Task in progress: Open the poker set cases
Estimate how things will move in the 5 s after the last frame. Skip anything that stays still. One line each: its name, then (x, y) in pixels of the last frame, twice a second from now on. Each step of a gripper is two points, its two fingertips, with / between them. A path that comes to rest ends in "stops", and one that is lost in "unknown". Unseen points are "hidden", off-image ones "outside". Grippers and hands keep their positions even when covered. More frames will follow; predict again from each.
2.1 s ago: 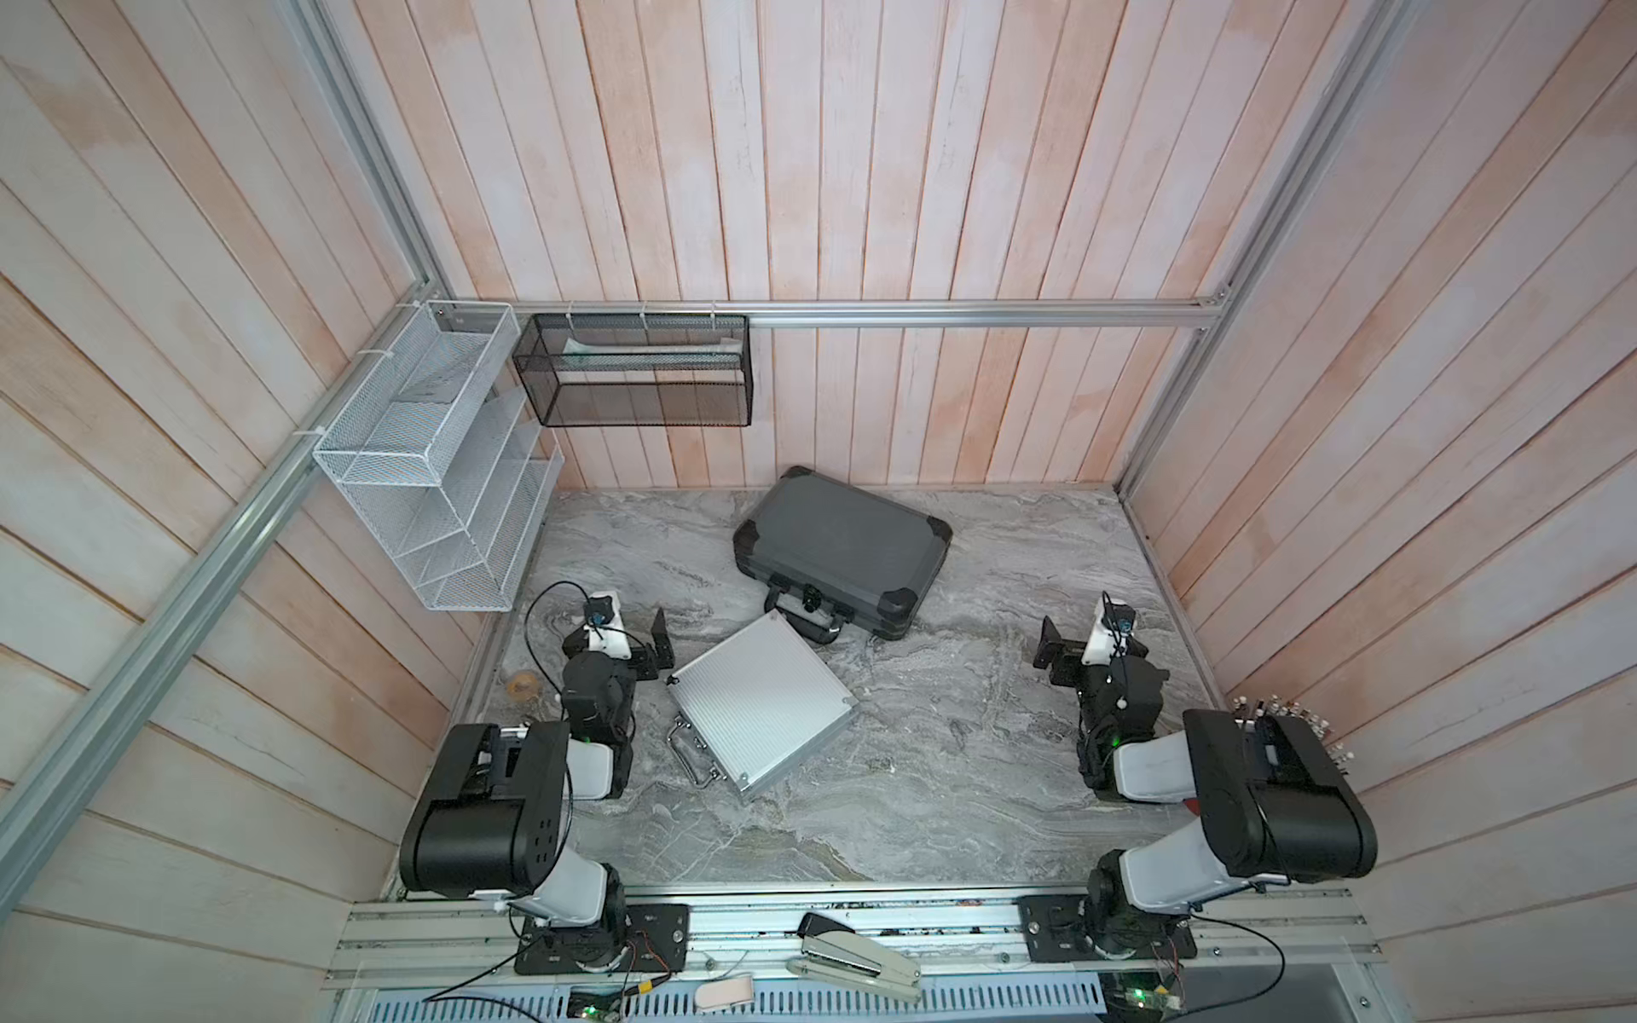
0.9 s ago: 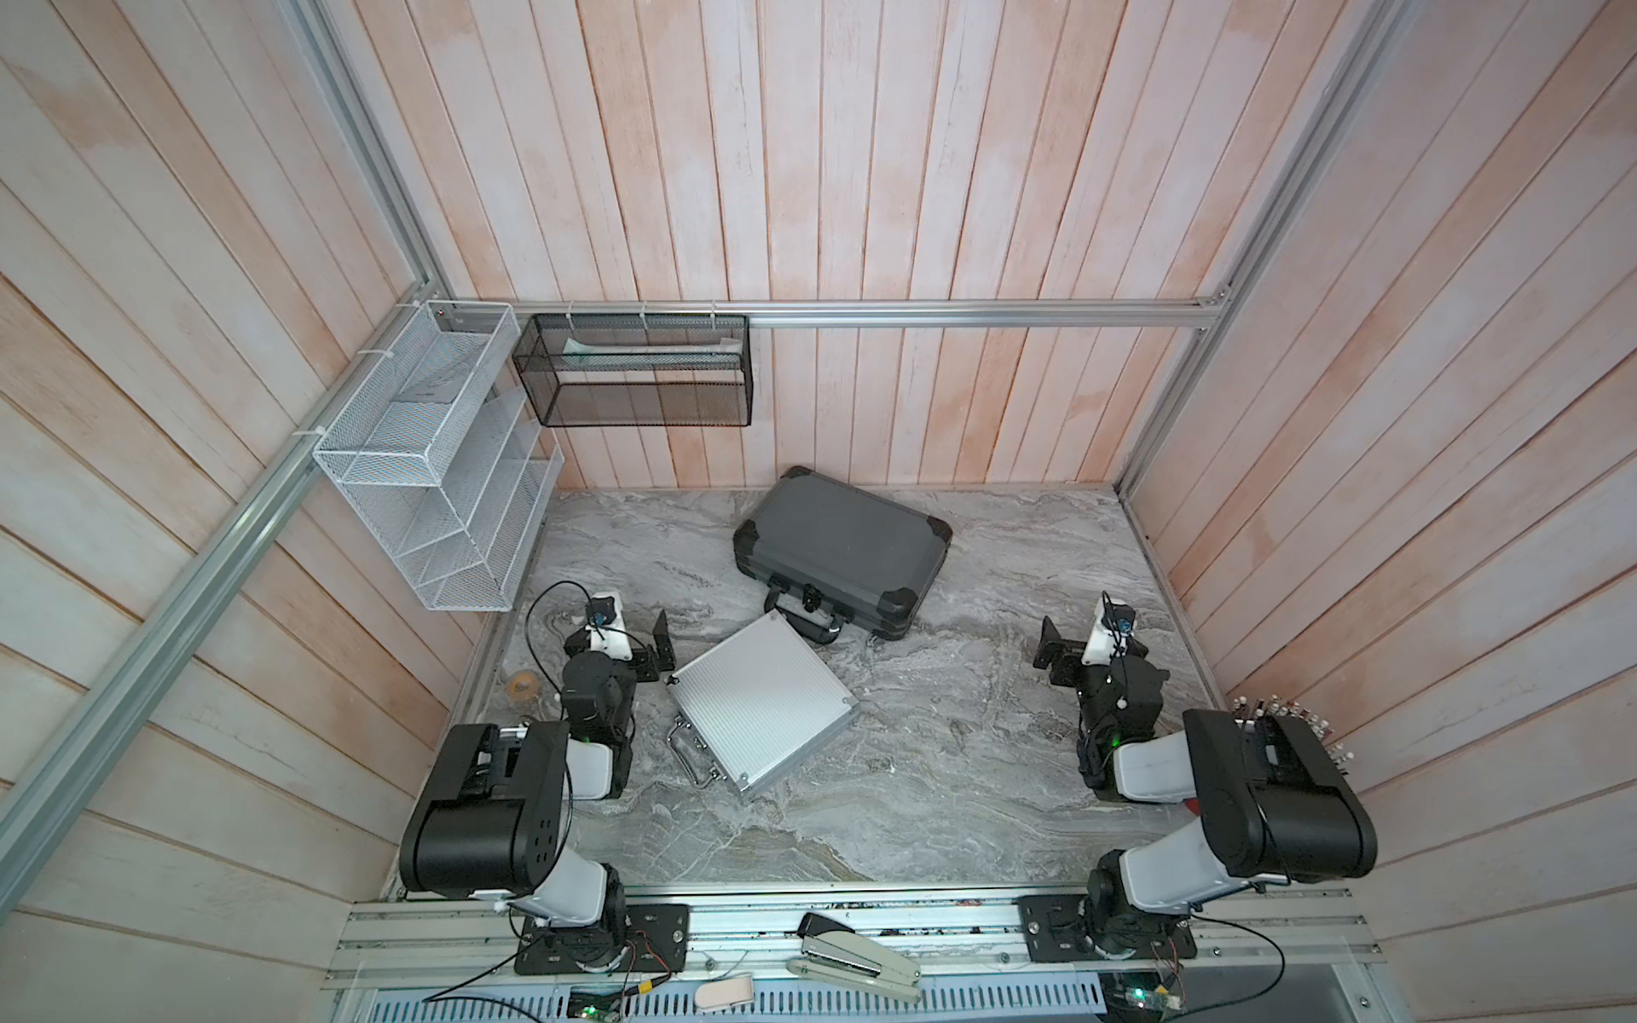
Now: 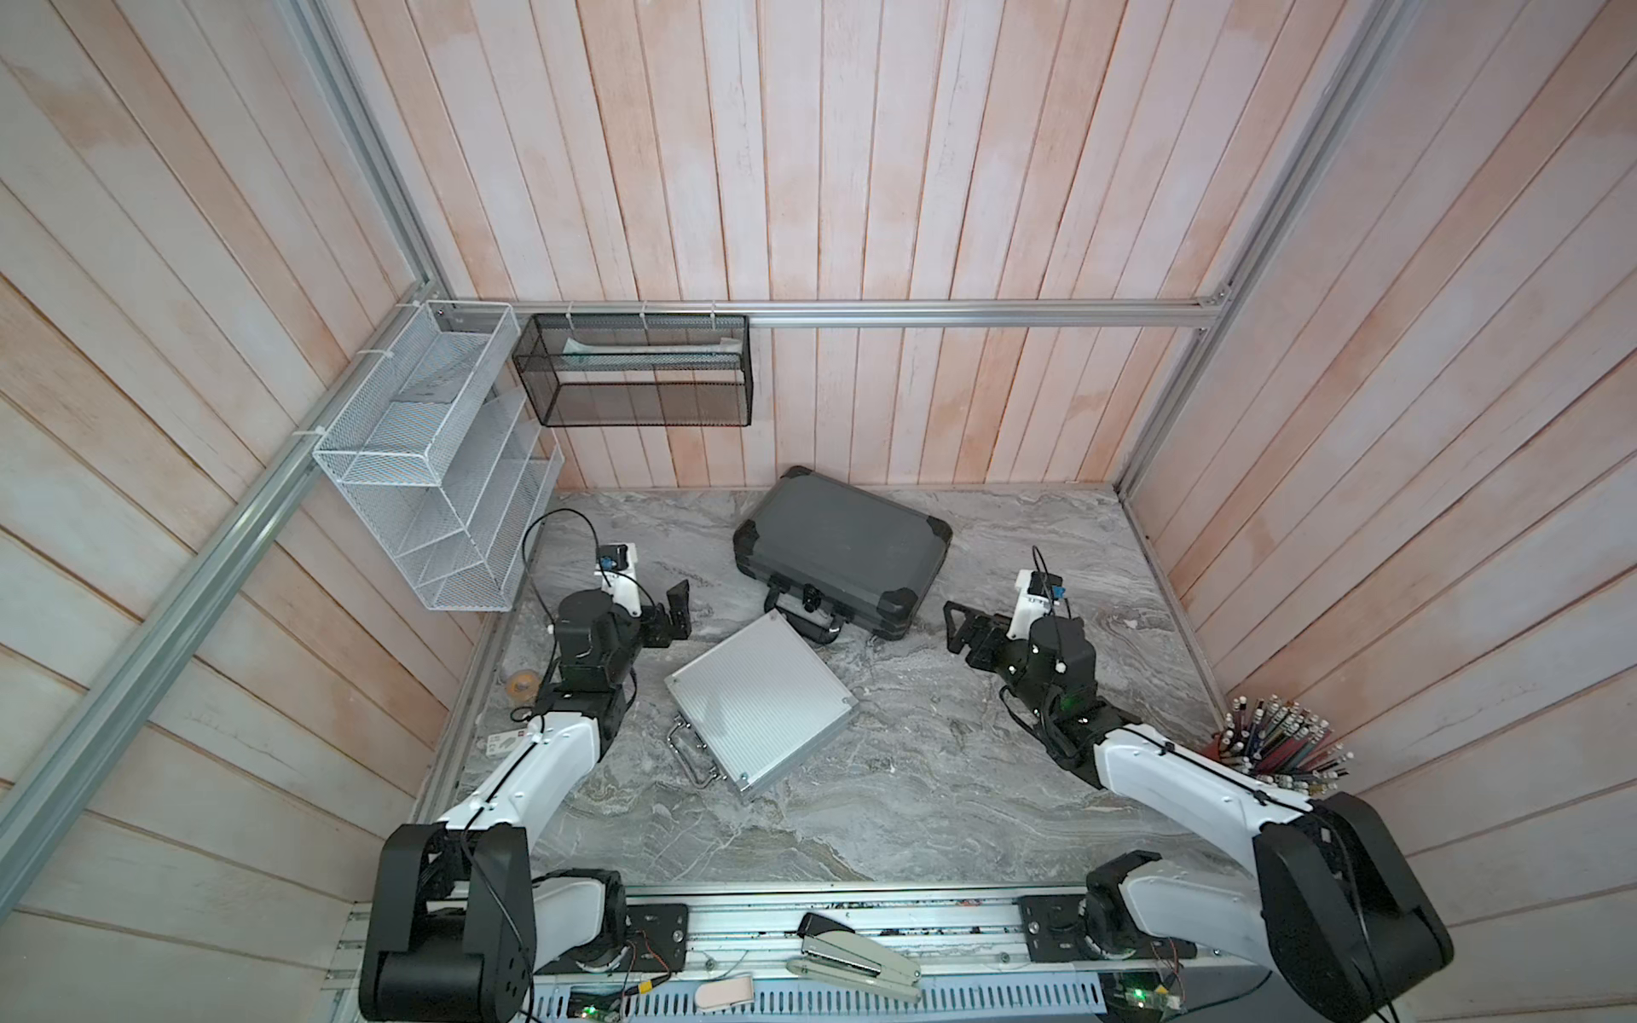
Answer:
silver aluminium poker case: (760, 701) (760, 701) (760, 701) (760, 701) (760, 701) (760, 701) (780, 706) (811, 714) (841, 724) (883, 728) (930, 727)
robot's left gripper: (625, 584)/(686, 584) (667, 597)/(719, 604) (682, 622)/(728, 628) (695, 628)/(733, 634) (711, 641)/(743, 646) (719, 642)/(743, 646) (734, 647)/(755, 650) (769, 659)/(790, 661) (799, 661)/(821, 662) (838, 663)/(860, 663) (879, 668)/(901, 667)
robot's right gripper: (948, 605)/(993, 617) (863, 673)/(900, 686) (840, 711)/(874, 724) (825, 719)/(854, 729) (819, 717)/(846, 726) (823, 714)/(846, 724) (837, 709)/(860, 720) (872, 706)/(895, 719) (902, 705)/(924, 720) (943, 700)/(965, 718) (988, 690)/(1012, 710)

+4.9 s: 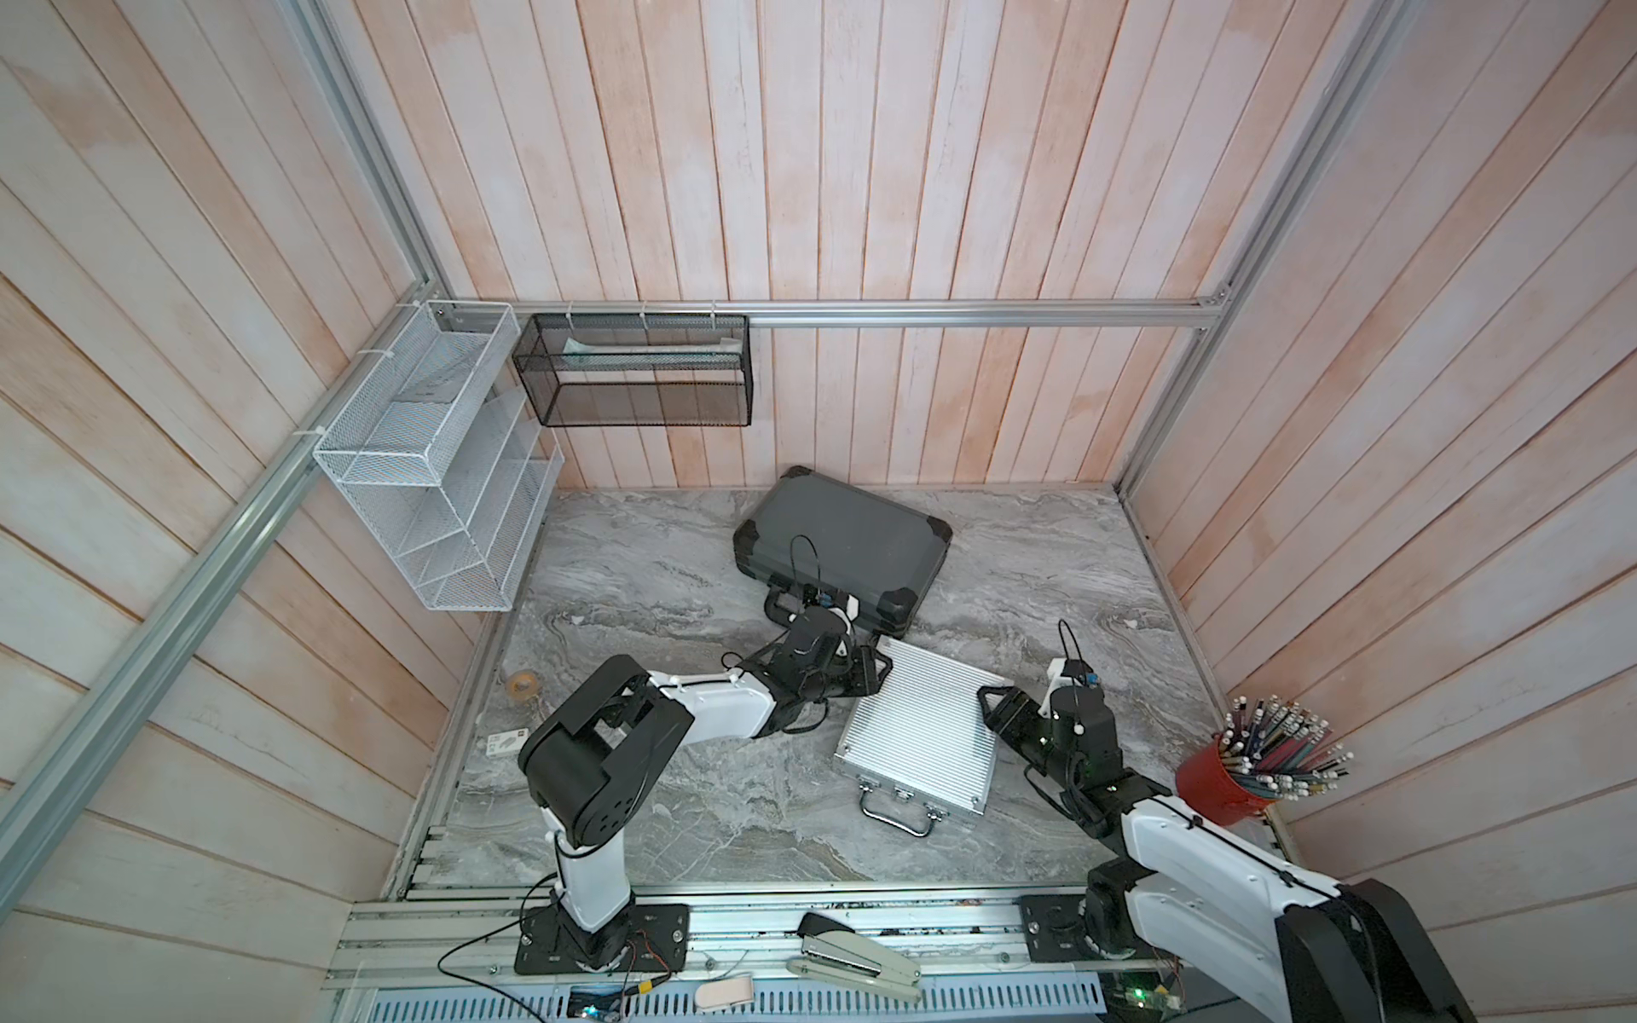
silver aluminium poker case: (923, 729) (954, 721) (977, 711) (985, 702) (992, 693) stops
robot's left gripper: (871, 669)/(894, 667) (901, 657)/(923, 655) (925, 644)/(947, 641) (933, 632)/(958, 628) (923, 637)/(957, 635) (922, 674)/(956, 673) (929, 663)/(952, 661) (931, 648)/(956, 645) (914, 643)/(952, 643) (854, 625)/(898, 624) (910, 687)/(952, 691)
robot's right gripper: (980, 691)/(1004, 712) (1008, 682)/(1032, 703) (1029, 673)/(1054, 695) (1036, 648)/(1062, 670) (1036, 652)/(1072, 679) (1033, 682)/(1065, 708) (1036, 681)/(1058, 703) (1036, 675)/(1058, 698) (1041, 673)/(1072, 705) (1050, 640)/(1084, 668) (1042, 667)/(1078, 701)

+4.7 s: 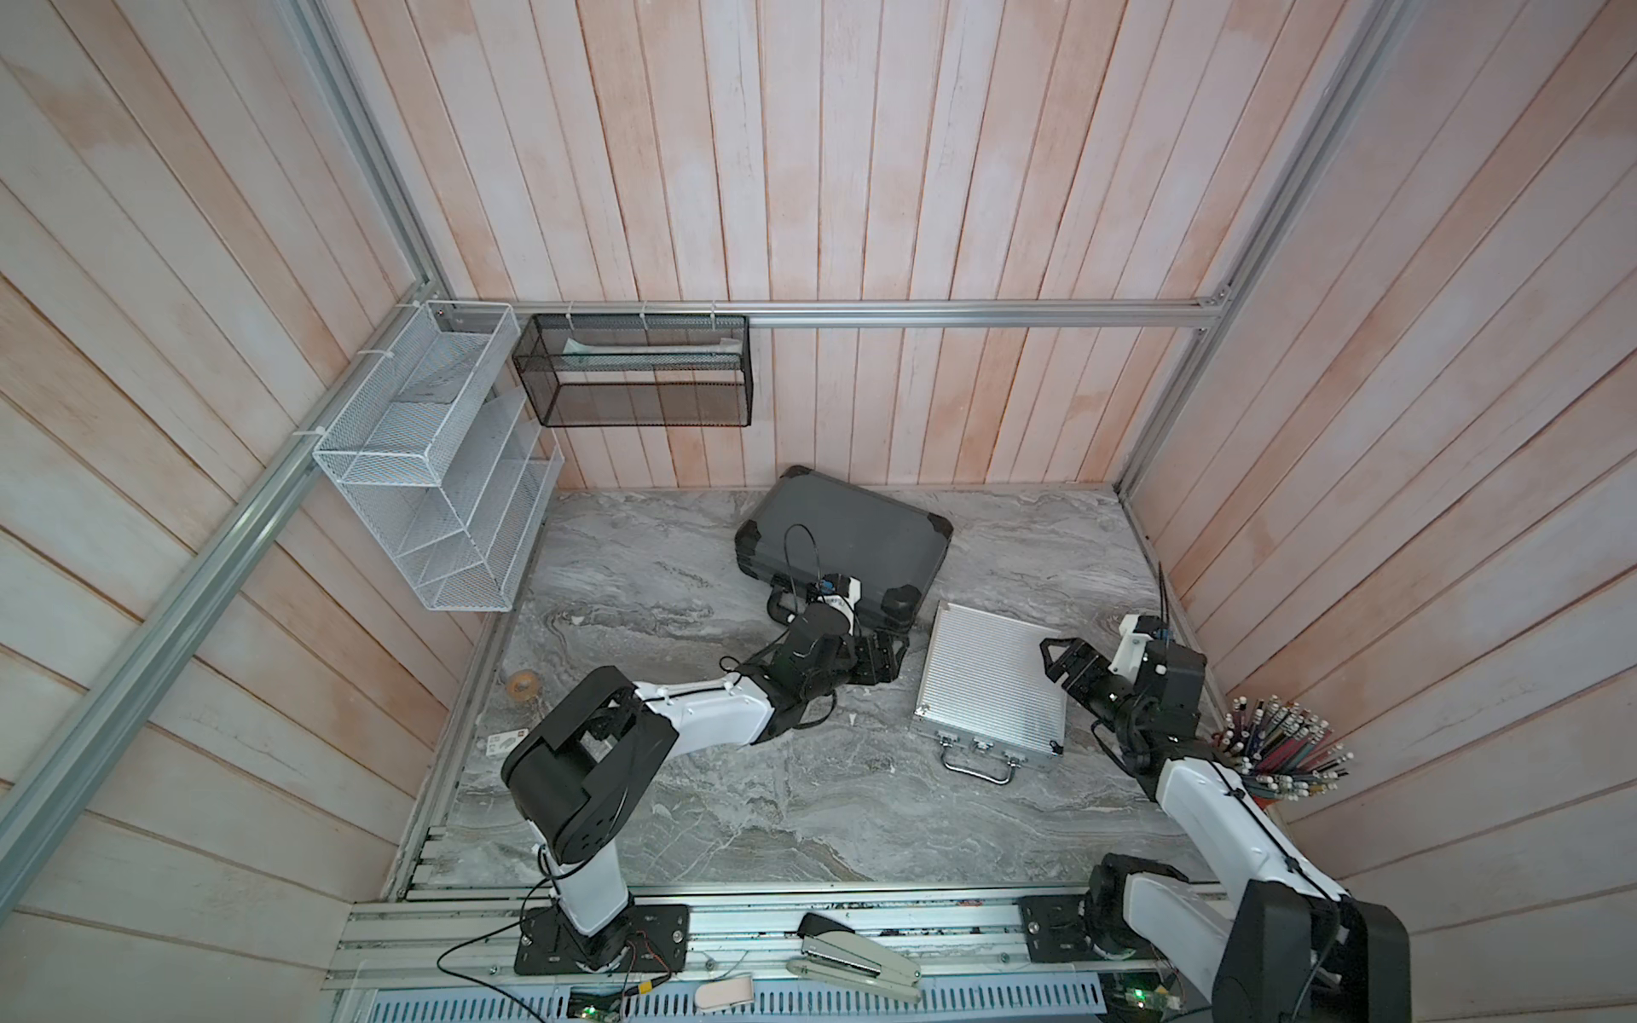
robot's left gripper: (865, 641)/(909, 642) (911, 694)/(952, 695) (929, 672)/(969, 670) (919, 667)/(963, 666) (903, 668)/(954, 667) (891, 662)/(942, 659) (890, 673)/(942, 670) (885, 685)/(934, 679) (888, 686)/(935, 678) (889, 692)/(935, 683) (900, 693)/(945, 682)
robot's right gripper: (1045, 643)/(1079, 672) (1039, 686)/(1071, 719) (1035, 693)/(1060, 724) (1039, 691)/(1072, 733) (1040, 709)/(1072, 751) (1011, 737)/(1044, 775) (986, 740)/(1017, 774) (988, 732)/(1012, 760) (988, 722)/(1010, 750) (972, 734)/(997, 762) (968, 733)/(996, 762)

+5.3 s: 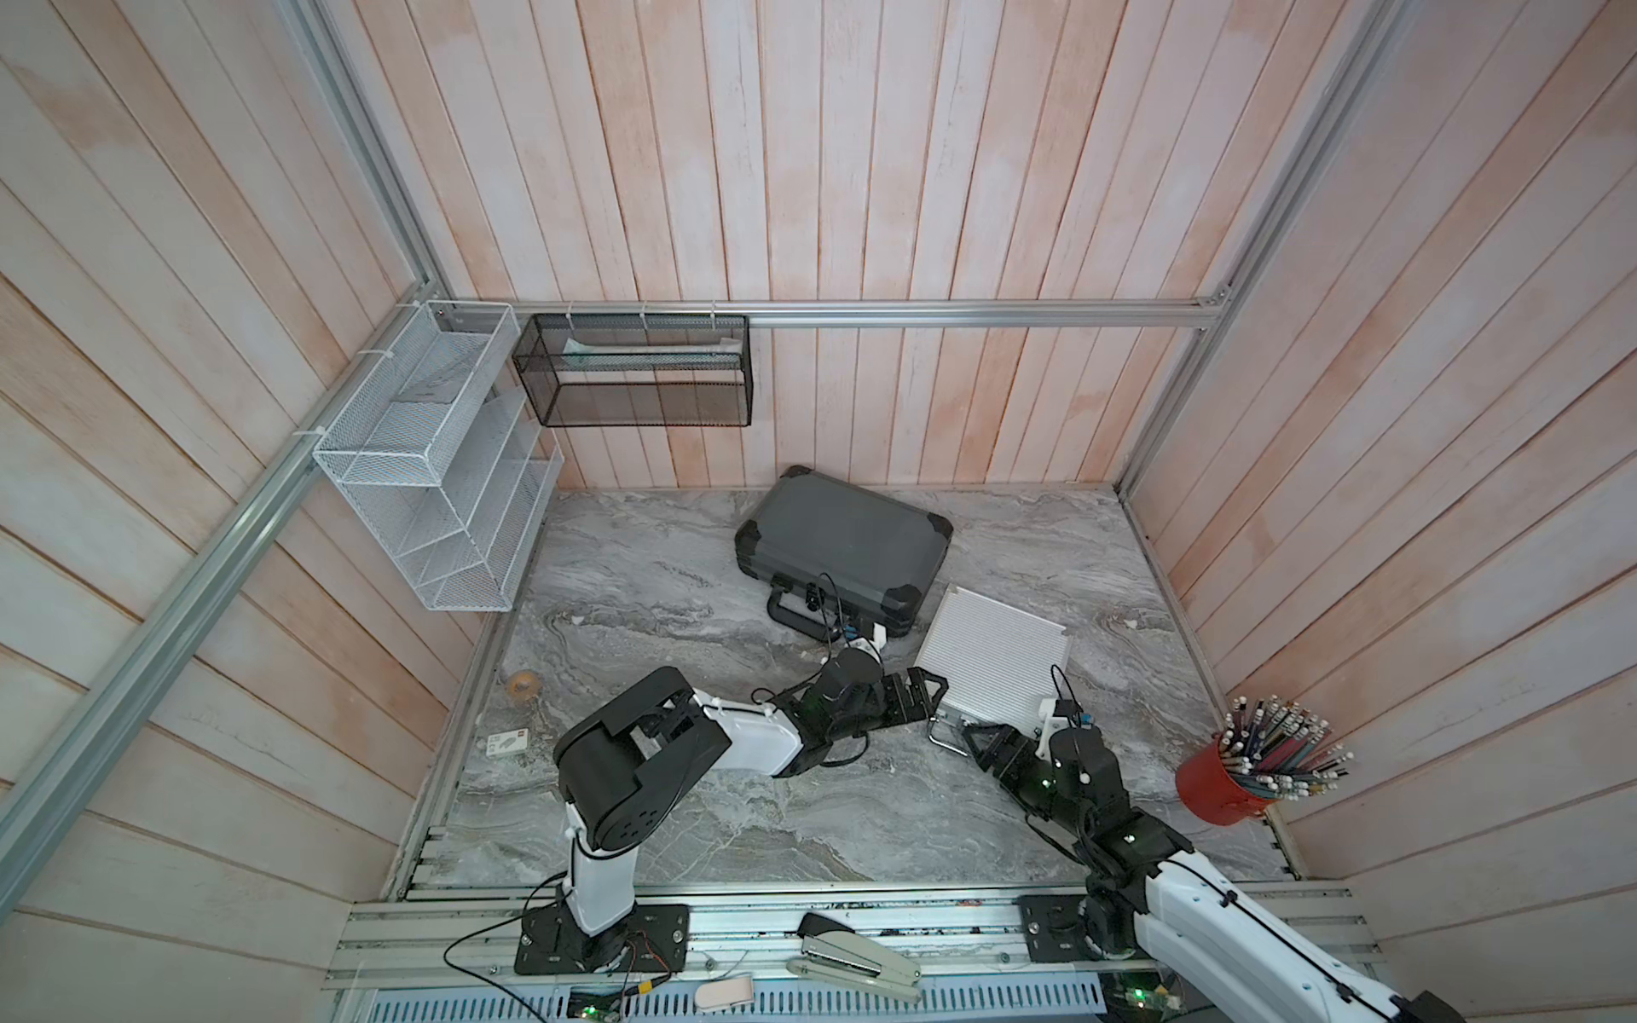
robot's left gripper: (901, 696)/(947, 685) (903, 692)/(948, 681) (904, 693)/(946, 681) (904, 693)/(945, 681) (904, 695)/(943, 682) (910, 701)/(949, 690) (920, 721)/(956, 710) (936, 719)/(968, 709) (947, 736)/(975, 723) (950, 725)/(972, 710) (958, 708)/(976, 695)
robot's right gripper: (967, 732)/(993, 759) (969, 735)/(992, 760) (970, 733)/(990, 756) (976, 732)/(990, 753) (976, 727)/(992, 753) (983, 719)/(998, 747) (1001, 713)/(1014, 740) (1001, 713)/(1011, 737) (1017, 699)/(1027, 726) (1016, 707)/(1035, 741) (1009, 718)/(1035, 752)

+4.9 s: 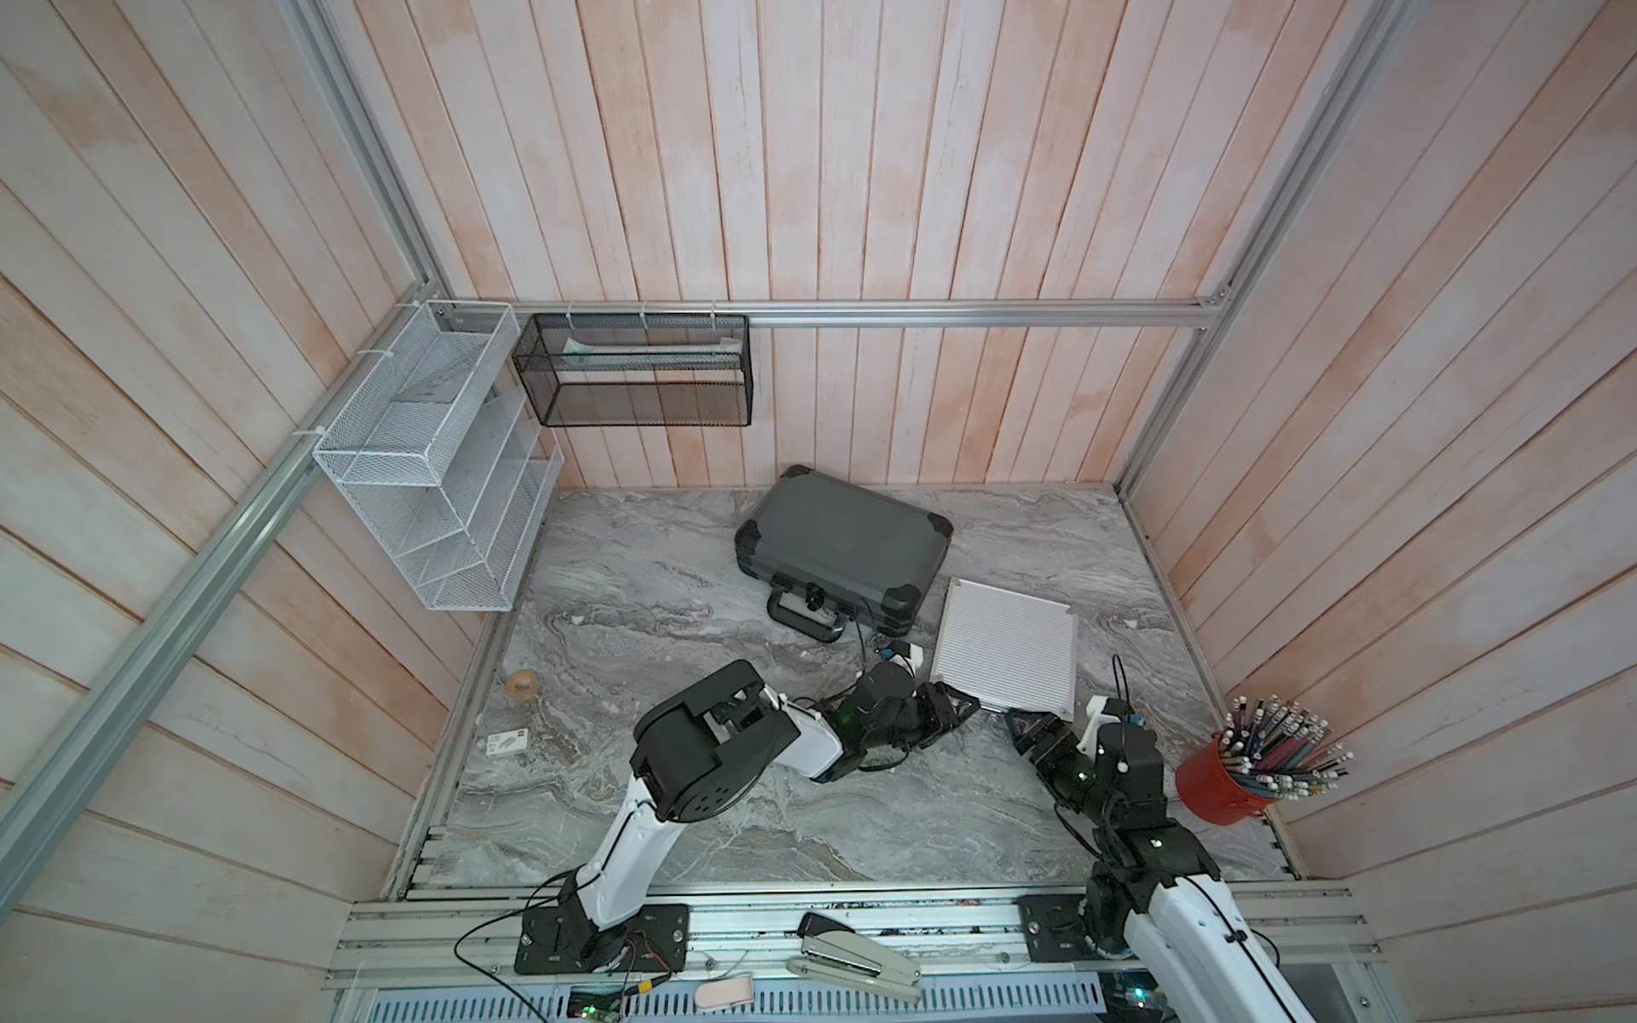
robot's left gripper: (959, 715)/(978, 703) (947, 687)/(964, 675) stops
robot's right gripper: (1010, 716)/(1035, 751) (1012, 718)/(1040, 754) (1008, 709)/(1039, 740) (1008, 700)/(1036, 733) (1002, 698)/(1032, 725) (992, 691)/(1027, 712) (980, 690)/(1017, 706) (964, 700)/(1003, 711) (980, 700)/(1019, 719) (984, 719)/(1012, 744) (985, 709)/(1003, 734)

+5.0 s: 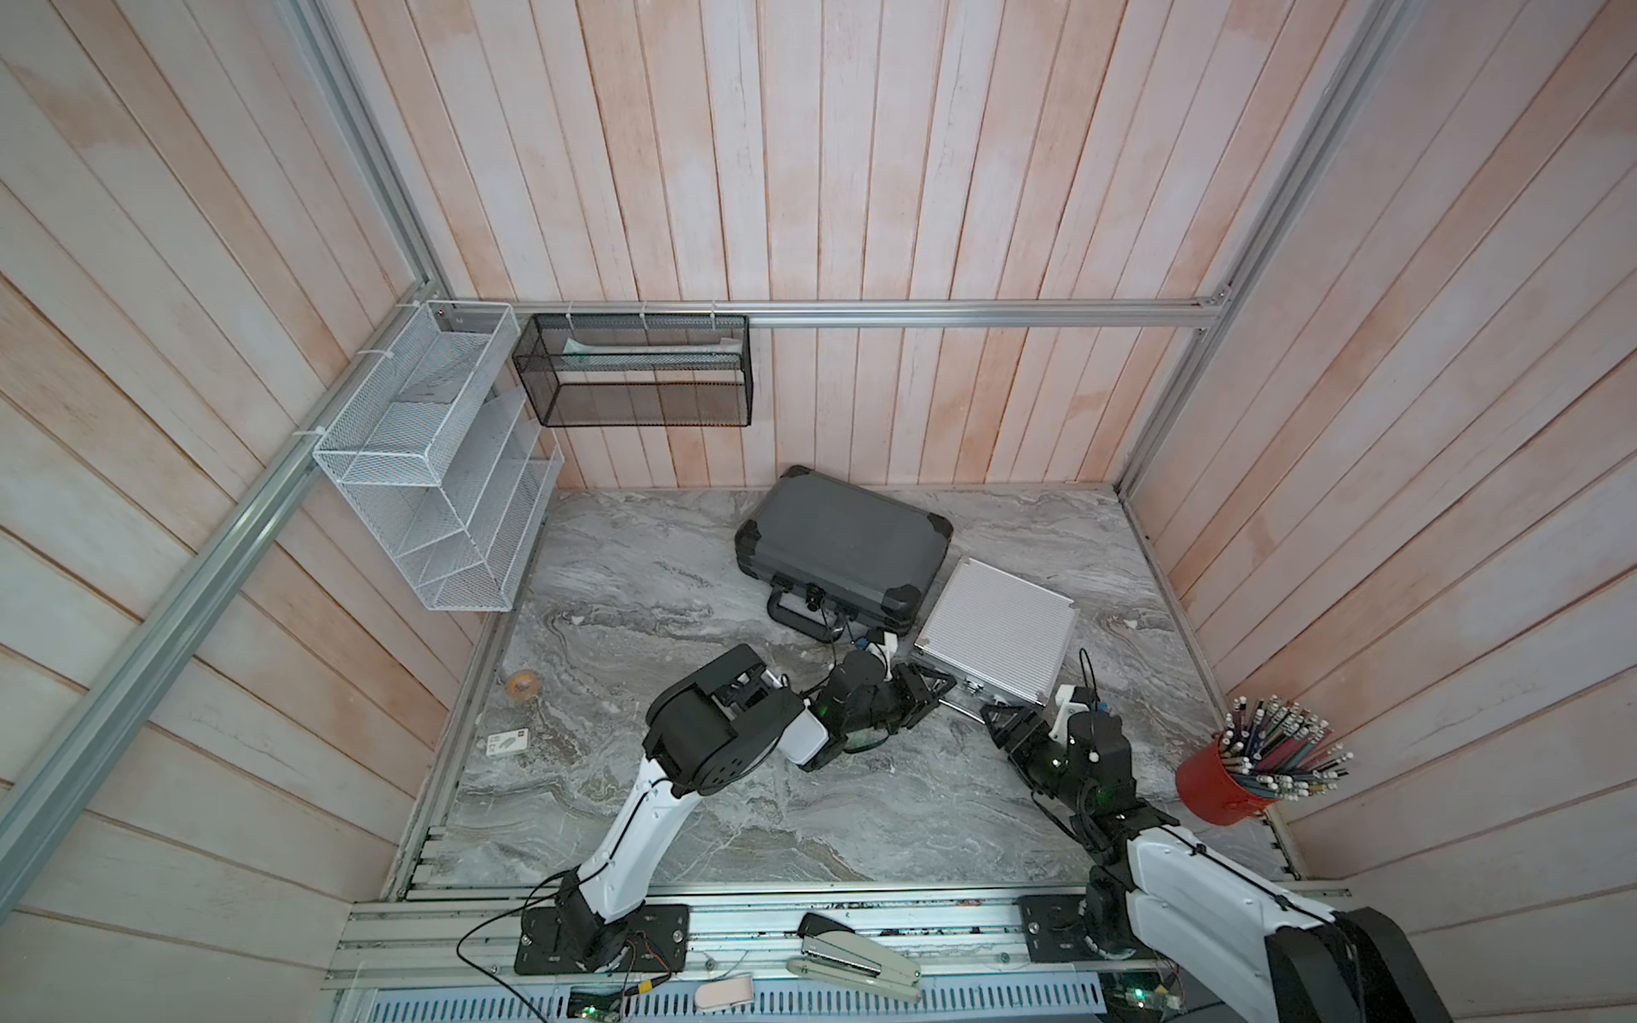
robot's left gripper: (944, 695)/(955, 681) (945, 695)/(956, 681) (945, 694)/(956, 681) (946, 694)/(956, 680) (943, 696)/(952, 682) (920, 710)/(931, 696) (936, 710)/(943, 693) (949, 695)/(953, 662) (970, 687)/(976, 651) stops
robot's right gripper: (985, 709)/(1003, 734) (984, 704)/(997, 727) (982, 699)/(990, 716) (981, 700)/(985, 712) (986, 706)/(988, 712) (997, 701)/(999, 707) stops

